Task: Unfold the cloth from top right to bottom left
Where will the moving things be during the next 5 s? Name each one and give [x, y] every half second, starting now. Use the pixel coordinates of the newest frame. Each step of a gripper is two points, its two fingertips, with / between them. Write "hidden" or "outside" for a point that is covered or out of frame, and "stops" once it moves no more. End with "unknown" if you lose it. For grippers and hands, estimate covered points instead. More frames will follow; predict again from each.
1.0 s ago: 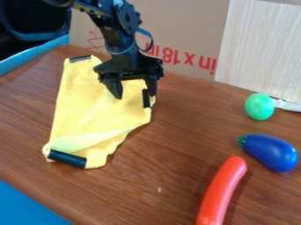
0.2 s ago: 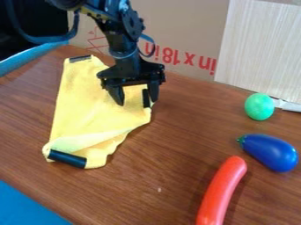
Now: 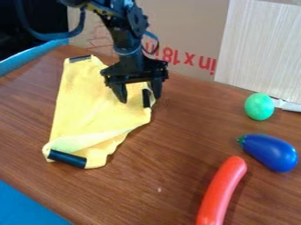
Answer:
yellow cloth: [96, 111] [96, 111] [97, 111] [97, 111] [96, 111] [94, 112] [90, 113] [81, 114] [64, 115] [60, 114] [59, 118]
black robot gripper: [124, 102]/[158, 98] [132, 105]/[163, 102] [144, 105]/[156, 104] [123, 99]/[132, 97] [101, 92]/[108, 90] [70, 97]/[76, 95] [44, 106]/[51, 105] [31, 105]/[39, 105] [10, 88]/[19, 88] outside outside

